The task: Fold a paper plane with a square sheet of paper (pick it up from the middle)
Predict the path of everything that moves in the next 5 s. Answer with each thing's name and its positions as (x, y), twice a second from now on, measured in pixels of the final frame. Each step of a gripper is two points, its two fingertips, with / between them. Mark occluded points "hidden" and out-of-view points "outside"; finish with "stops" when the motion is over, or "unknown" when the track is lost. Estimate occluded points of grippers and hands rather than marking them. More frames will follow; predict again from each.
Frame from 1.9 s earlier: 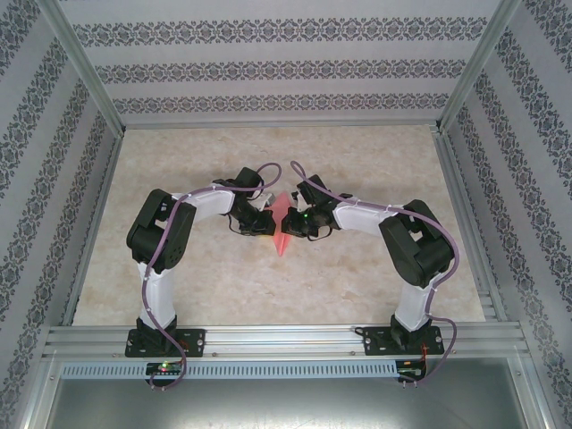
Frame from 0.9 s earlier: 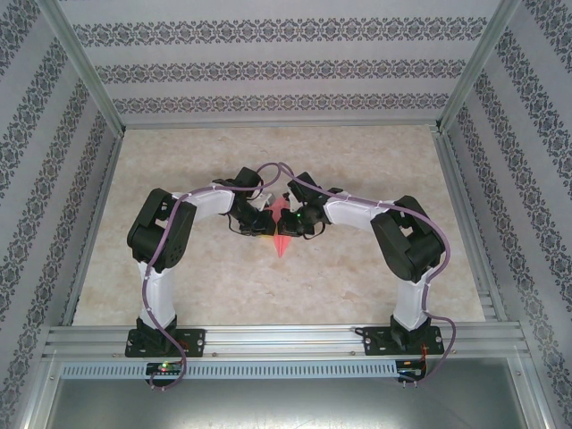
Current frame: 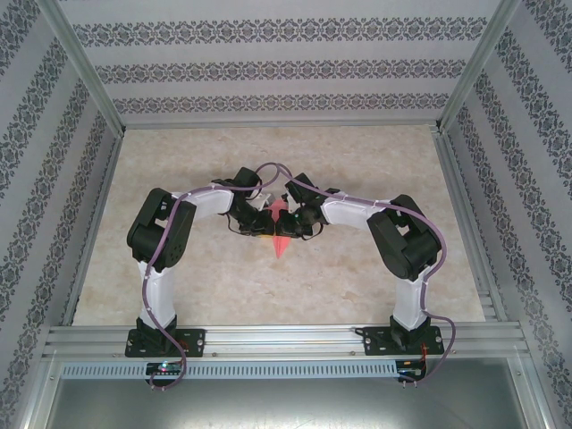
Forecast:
robot's left gripper: (272, 236)/(274, 236) (271, 235)/(273, 235) (268, 232)/(271, 231) (268, 225)/(272, 224) (262, 219)/(268, 217) (261, 218)/(267, 216) (266, 220)/(271, 217) (270, 221)/(272, 221) stops
robot's right gripper: (278, 235)/(279, 235) (276, 234)/(278, 234) (275, 234)/(276, 235) (275, 235)/(277, 236) (269, 235)/(276, 236) (268, 235)/(276, 236) (269, 236)/(277, 237) (269, 236)/(277, 237) (270, 237)/(278, 238) (269, 238)/(275, 239) (269, 243)/(274, 244)

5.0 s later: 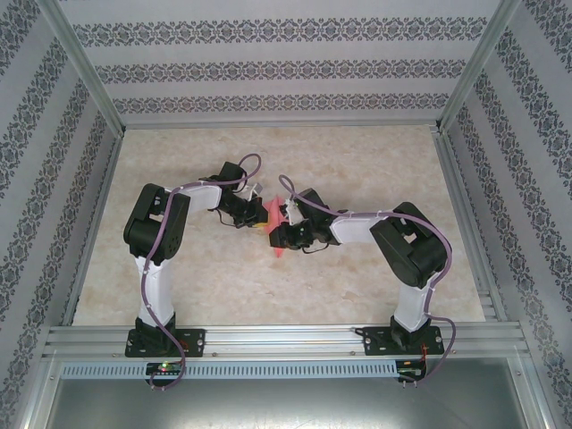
robot's right gripper: (269, 244)/(274, 245) (271, 251)/(275, 251) (273, 252)/(277, 252) stops

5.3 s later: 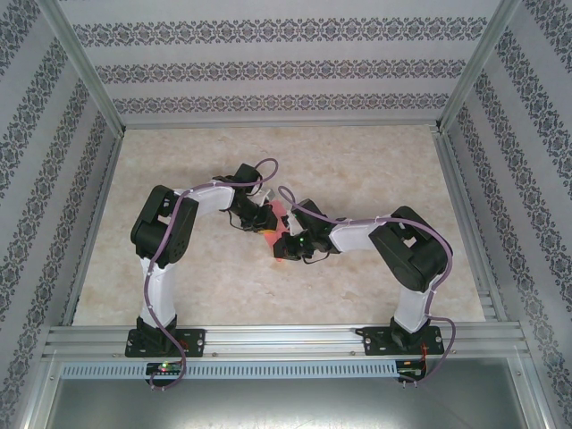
robot's left gripper: (273, 231)/(276, 231) (273, 232)/(276, 231) (274, 231)/(276, 230) (274, 230)/(277, 229) (275, 229)/(277, 229) (275, 229)/(277, 229) (276, 228)/(278, 227) (275, 221)/(278, 220) (276, 214)/(279, 213) (277, 210)/(280, 209) (276, 208)/(279, 207)
robot's right gripper: (274, 256)/(275, 256) (278, 258)/(279, 259) (280, 257)/(283, 257) (279, 261)/(282, 261) (276, 257)/(278, 258) (273, 253)/(275, 254) (275, 254)/(276, 254) (275, 254)/(276, 255) (275, 254)/(276, 255) (276, 247)/(279, 248) (275, 227)/(277, 228)

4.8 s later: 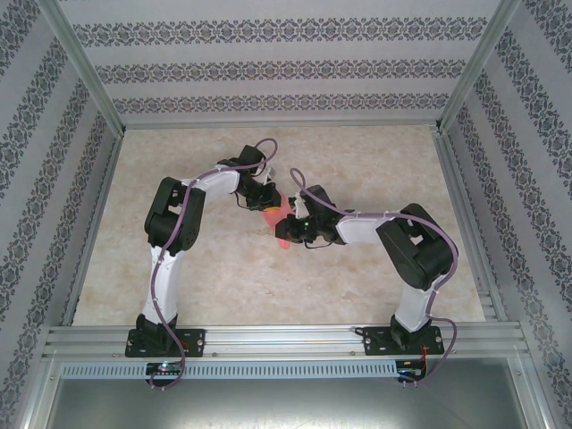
folded pink paper: (279, 216) (280, 216) (280, 217) (280, 216) (279, 218) (280, 223) (284, 228) (286, 230) (287, 229) (287, 230) (288, 222)
robot's left gripper: (276, 208)/(279, 207) (276, 208)/(279, 207) (277, 207)/(280, 206) (279, 198)/(282, 197) (280, 190)/(283, 188) (275, 185)/(280, 183) (261, 185)/(269, 183) (265, 218)/(275, 216) (276, 230)/(282, 228) (283, 228)/(283, 227) (285, 215)/(285, 215)
robot's right gripper: (275, 234)/(277, 235) (274, 226)/(276, 226) (276, 229)/(277, 230) (276, 231)/(278, 231) (277, 235)/(278, 235) (275, 239)/(278, 240) (285, 229)/(292, 230) (290, 218)/(298, 220) (296, 218)/(305, 221) (291, 217)/(300, 221) (291, 208)/(298, 213)

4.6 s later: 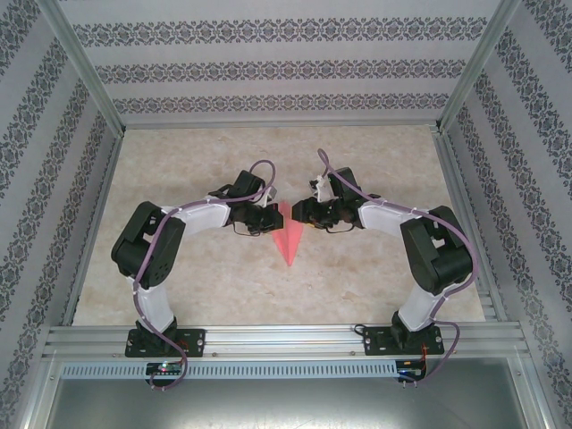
folded pink paper: (287, 230) (288, 220) (290, 211) (290, 206) (289, 207) (287, 206) (286, 203) (285, 200) stops
robot's left gripper: (283, 227)/(284, 227) (285, 212)/(285, 212) (284, 206)/(285, 206) (282, 204)/(282, 204) (279, 202)/(280, 201) (274, 203)/(280, 200) (266, 215)/(275, 207) (270, 218)/(278, 208) (268, 226)/(278, 216) (271, 223)/(277, 213) (274, 215)/(277, 211)
robot's right gripper: (290, 217)/(298, 220) (290, 207)/(297, 212) (286, 196)/(291, 202) (286, 195)/(288, 198) (285, 196)/(287, 200) (286, 198)/(286, 198) (285, 194)/(285, 194) stops

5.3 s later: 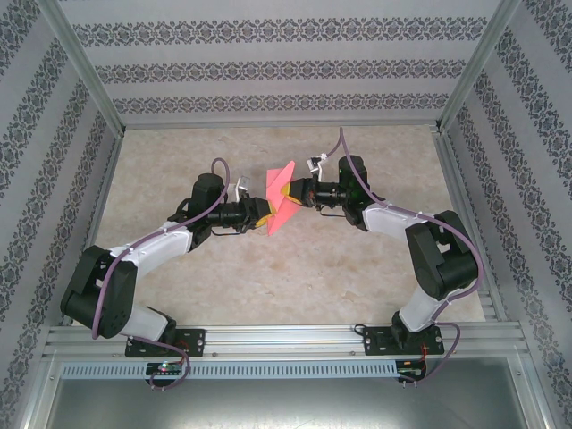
folded pink paper: (282, 198) (282, 200) (264, 187) (263, 195) (273, 219) (282, 234) stops
robot's left gripper: (274, 215)/(276, 212) (274, 216)/(276, 215) (270, 214)/(271, 214) (245, 208)/(245, 209) (263, 237)/(264, 238) (273, 252)/(279, 262) (282, 258)/(295, 273) (242, 233)/(259, 236) (240, 233)/(255, 230) (242, 234)/(256, 231) (251, 241)/(264, 237)
robot's right gripper: (282, 192)/(282, 192) (283, 194)/(283, 195) (288, 194)/(293, 200) (310, 190)/(321, 195) (330, 187)/(342, 194) (326, 191)/(336, 198) (319, 205)/(327, 210) (287, 227)/(291, 228) (271, 249)/(273, 250) (280, 256)/(282, 256) (284, 256)/(285, 256)

